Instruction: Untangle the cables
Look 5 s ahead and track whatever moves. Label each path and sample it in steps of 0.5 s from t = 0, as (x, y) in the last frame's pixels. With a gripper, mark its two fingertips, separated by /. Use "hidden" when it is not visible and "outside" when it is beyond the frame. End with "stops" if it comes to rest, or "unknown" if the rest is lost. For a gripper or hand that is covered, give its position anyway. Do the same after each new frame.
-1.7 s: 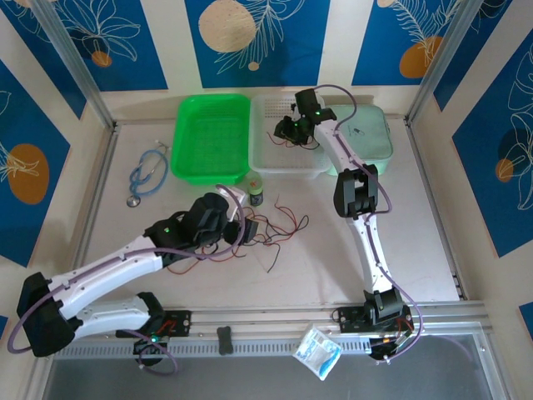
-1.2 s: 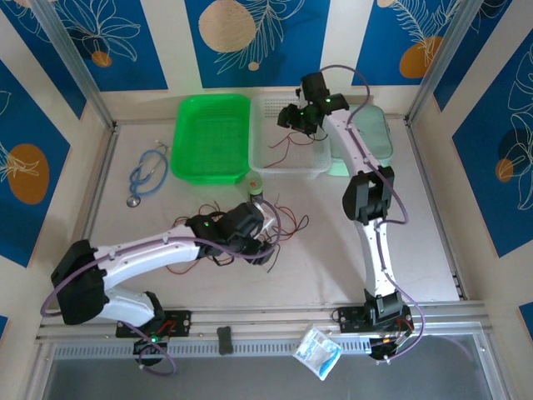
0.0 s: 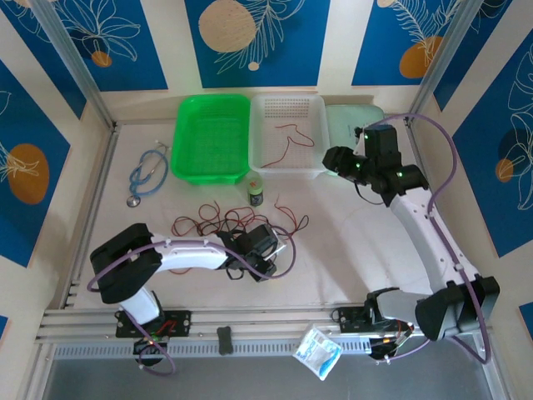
black cable: (283, 239) (288, 230) (292, 225) (295, 222) (294, 220) (292, 218) (297, 218) (294, 208) (283, 172) (273, 135) (245, 125)
robot's left gripper: (264, 264)/(271, 271) (284, 246)/(284, 246) (287, 213)/(287, 213) (286, 208)/(286, 208) (286, 207)/(286, 207) (288, 207)/(288, 207) (290, 205)/(290, 205) (282, 190)/(282, 190) (266, 161)/(266, 161) (255, 92)/(255, 92) (211, 71)/(212, 71)
robot's right gripper: (328, 159)/(341, 165) (331, 191)/(342, 197) (317, 215)/(326, 222) (314, 207)/(324, 211) (304, 210)/(313, 214) (299, 205)/(307, 208) (301, 207)/(304, 207) (318, 212)/(318, 213) (325, 214)/(332, 222) (336, 211)/(346, 224) (336, 223)/(346, 235)

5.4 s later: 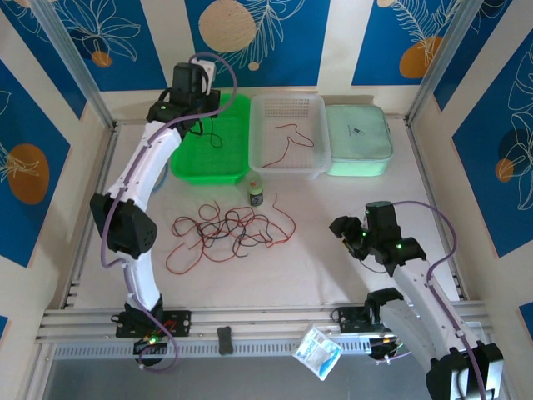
black cable: (213, 130) (221, 148) (211, 151) stops
red cable: (275, 226) (275, 226) (275, 226) (275, 226) (275, 226) (275, 226) (278, 224) (286, 208) (291, 197) stops
red cable: (193, 242) (193, 242) (193, 242) (193, 242) (193, 242) (193, 242) (194, 242) (198, 243) (205, 248) stops
red cable: (207, 238) (207, 238) (207, 238) (207, 238) (207, 238) (207, 238) (208, 237) (212, 236) (220, 238) stops
red cable: (245, 222) (245, 222) (245, 222) (245, 222) (245, 222) (245, 222) (246, 222) (254, 224) (259, 230) stops
black cable: (246, 239) (246, 239) (246, 239) (246, 239) (246, 239) (246, 239) (246, 238) (251, 232) (261, 227) stops
robot's left gripper: (208, 95)/(208, 95) (213, 139)/(225, 139) (214, 147)/(234, 146) (219, 139)/(238, 137) (201, 137)/(223, 136) (192, 149)/(215, 148) (190, 160)/(213, 159) (202, 174)/(221, 173) (255, 189)/(267, 197) (248, 200)/(257, 208) (260, 212)/(272, 231)
robot's right gripper: (333, 228)/(343, 240) (329, 229)/(339, 241) (312, 233)/(324, 241) (284, 231)/(298, 230) (282, 218)/(294, 211) (281, 215)/(288, 211) (288, 206)/(288, 206) (303, 176)/(303, 176) (305, 163)/(305, 163) stops

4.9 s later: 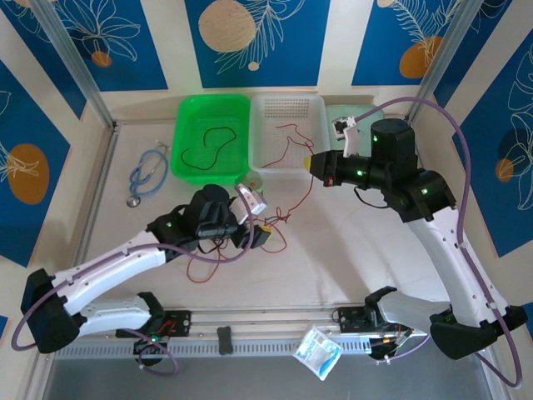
red cable: (291, 196) (291, 196) (299, 192) (314, 172) (309, 117) (296, 121) (280, 142) (275, 149) stops
black cable: (215, 229) (215, 229) (215, 229) (221, 229) (221, 229) (223, 229) stops
black cable: (261, 227) (262, 227) (260, 226) (259, 232) (259, 236) (262, 243) (267, 252) stops
robot's left gripper: (258, 211)/(270, 229) (266, 207)/(272, 215) (264, 205)/(264, 205) (255, 219)/(255, 219) (253, 227)/(253, 227) (252, 231)/(259, 235) (250, 222)/(264, 230) (234, 220)/(250, 227) (192, 237)/(208, 234) (189, 255)/(197, 254) (191, 257)/(197, 256)
robot's right gripper: (307, 161)/(307, 161) (307, 162)/(307, 162) (317, 158)/(317, 158) (341, 124)/(341, 124) (336, 65)/(336, 65) (312, 67)/(312, 67) (289, 110)/(289, 110) (283, 134)/(286, 134) (283, 132)/(301, 133) (287, 130)/(309, 132) (297, 142)/(318, 143)

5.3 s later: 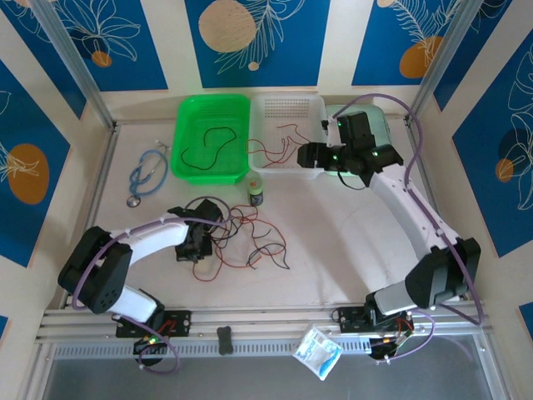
red cable: (208, 247) (206, 237) (205, 227) (211, 216) (215, 206) (210, 195) (203, 185) (196, 175) (178, 147) (219, 140) (255, 122)
red cable: (259, 230) (259, 230) (259, 230) (259, 230) (259, 230) (259, 230) (259, 230) (259, 230) (267, 232) (277, 233) (279, 233)
black cable: (227, 229) (227, 229) (227, 229) (227, 232) (226, 236) (226, 237) (227, 238) (228, 239) (233, 244) (239, 245) (240, 245)
black cable: (268, 253) (268, 253) (268, 253) (266, 252) (266, 252) (266, 252) (266, 252) (266, 252) (272, 256) (278, 258) (279, 258)
robot's left gripper: (195, 257)/(196, 257) (196, 255)/(196, 255) (208, 205)/(208, 205) (211, 175)/(212, 175) (210, 154)/(211, 154) (206, 139)/(206, 139) (183, 108)/(183, 108) (151, 82)/(151, 82) (142, 66)/(142, 66) (185, 57)/(185, 57) (236, 41)/(236, 41)
robot's right gripper: (302, 157)/(324, 157) (318, 177)/(340, 178) (301, 204)/(321, 205) (260, 219)/(277, 222) (233, 228)/(251, 234) (236, 236)/(245, 237) (246, 244)/(247, 244) (247, 244)/(248, 244) (256, 244)/(257, 244) (261, 234)/(282, 234) (288, 229)/(310, 232)

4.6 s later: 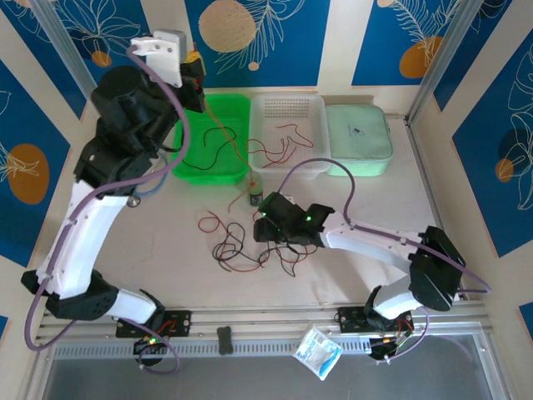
red cable: (230, 140) (261, 118) (275, 132) (288, 148) (288, 153) stops
robot's left gripper: (197, 55)/(197, 55) (242, 38)/(242, 38) (278, 54)/(278, 54) (279, 103)/(279, 103) (265, 119)/(291, 125) (247, 107)/(273, 113) (244, 143)/(263, 147) (243, 152)/(253, 153) (249, 149)/(252, 149) (262, 146)/(263, 147) (251, 138)/(265, 142)
robot's right gripper: (262, 231)/(284, 231) (294, 231)/(318, 234) (314, 241)/(336, 248) (315, 243)/(337, 250) (315, 243)/(337, 251) (313, 243)/(335, 251) (311, 243)/(333, 251) stops

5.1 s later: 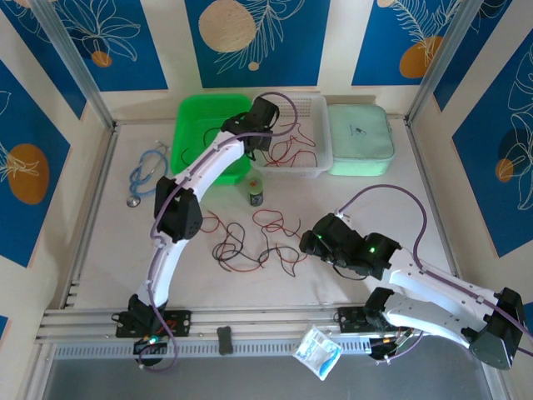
black cable: (240, 245) (240, 245) (240, 245) (240, 245) (240, 245) (240, 245) (240, 245) (240, 245) (240, 245) (244, 237) (255, 226)
robot's left gripper: (248, 135)/(262, 138) (246, 134)/(257, 137) (252, 139)/(254, 139) (274, 141)/(274, 141) (277, 158)/(291, 163) (279, 121)/(299, 130) (265, 112)/(289, 122) (233, 135)/(259, 144) (221, 143)/(248, 151) (219, 153)/(244, 162) (227, 172)/(248, 180)
robot's right gripper: (308, 242)/(330, 249) (307, 242)/(329, 250) (307, 243)/(329, 250) (307, 243)/(330, 250) (310, 242)/(332, 250) (310, 243)/(332, 250) (305, 244)/(327, 251) (297, 221)/(314, 229) (293, 226)/(305, 230) (293, 212)/(293, 212) (300, 174)/(300, 174)

